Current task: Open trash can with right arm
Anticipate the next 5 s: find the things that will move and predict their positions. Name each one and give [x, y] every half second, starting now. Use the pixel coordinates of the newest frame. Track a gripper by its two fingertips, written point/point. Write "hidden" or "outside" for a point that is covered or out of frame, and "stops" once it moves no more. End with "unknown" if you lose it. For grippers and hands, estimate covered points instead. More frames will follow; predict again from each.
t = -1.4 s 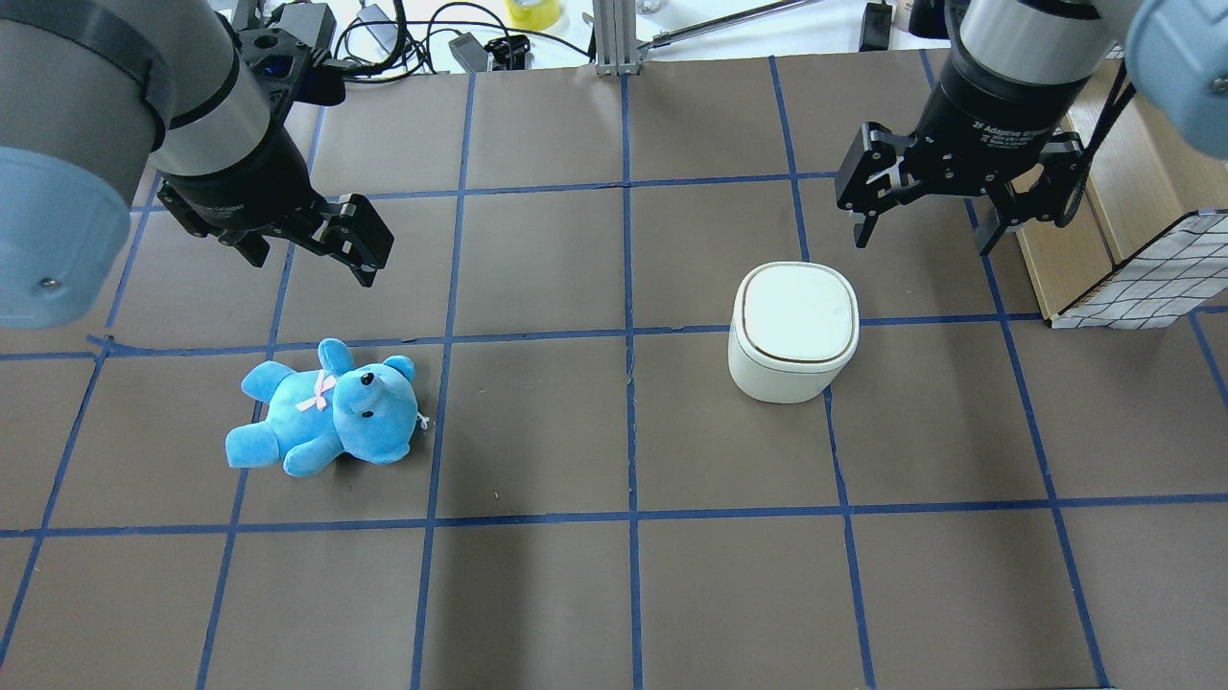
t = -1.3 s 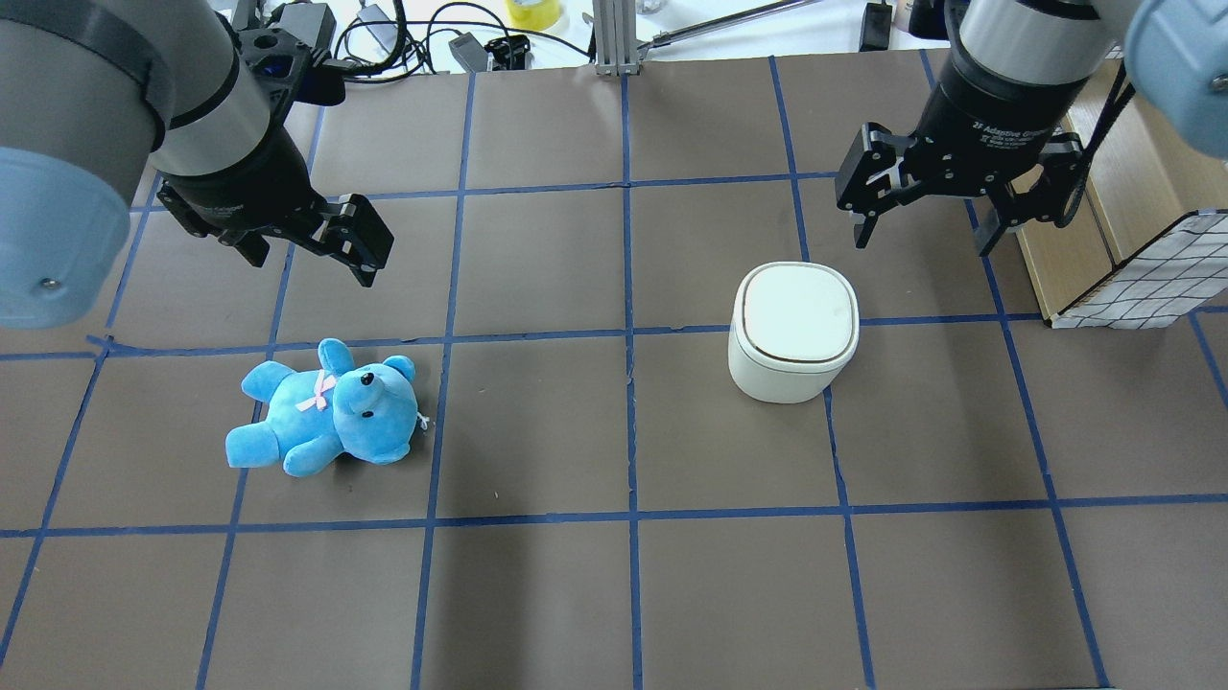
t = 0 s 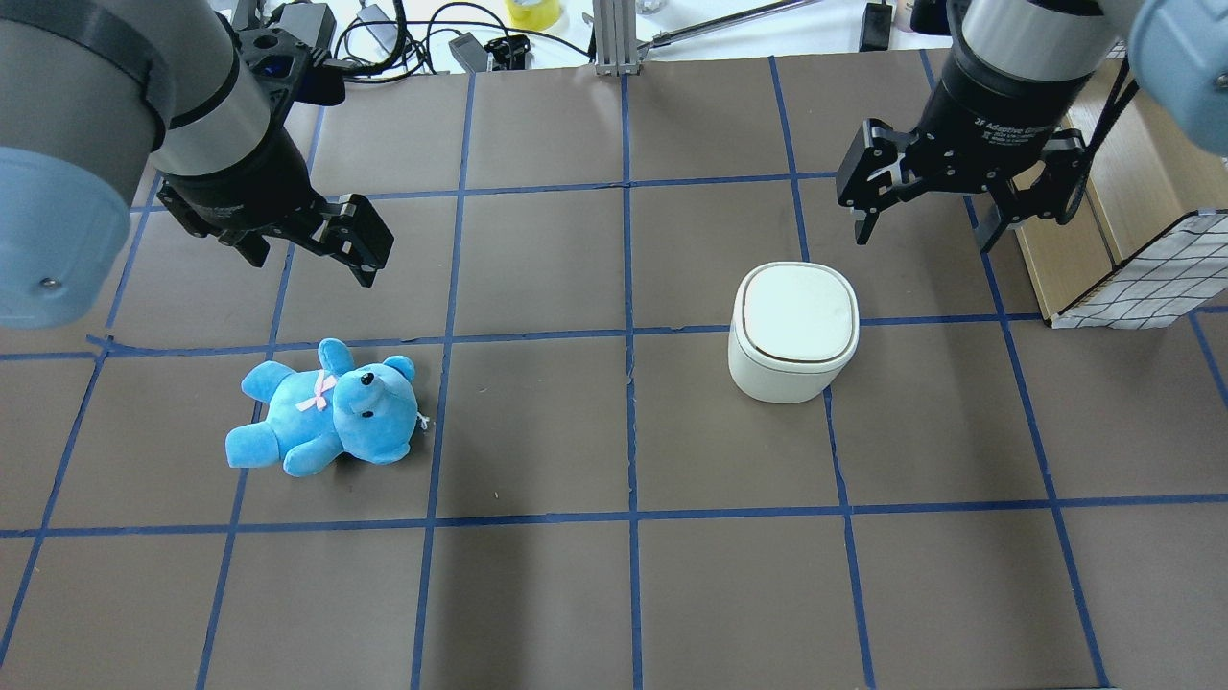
robot's right gripper: [865, 238]/[977, 246] [864, 240]/[976, 248] [863, 241]/[976, 248] [863, 238]/[974, 246] [865, 239]/[968, 247] [897, 246]/[925, 248] [898, 253]/[898, 254] [873, 254]/[874, 254] [851, 278]/[851, 278] [844, 301]/[844, 301] [841, 307]/[841, 307]

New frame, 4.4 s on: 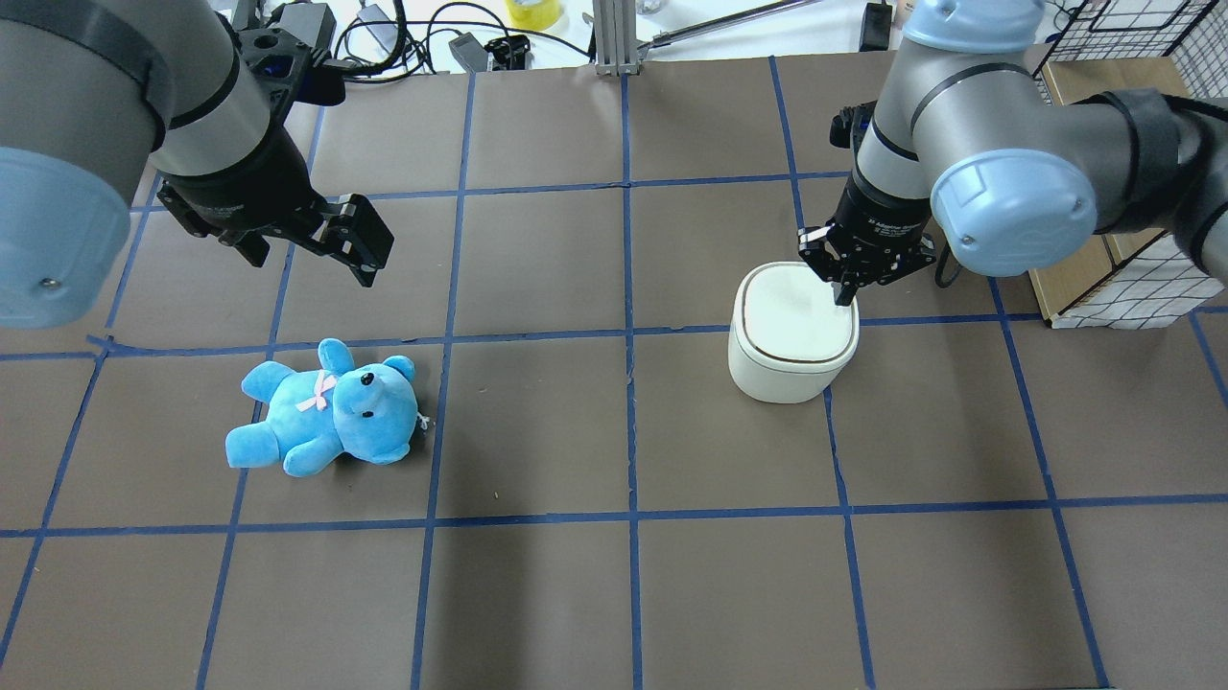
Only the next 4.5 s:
white trash can lid: [798, 310] [798, 310] [798, 310] [798, 310] [798, 310] [796, 308] [781, 289] stops
robot's right gripper: [844, 299]/[845, 299] [841, 306]/[842, 306] [840, 312]/[840, 312] [837, 315]/[838, 315] [841, 296]/[841, 296] [842, 251]/[862, 253] [841, 221]/[927, 229] [855, 221]/[962, 230] stops

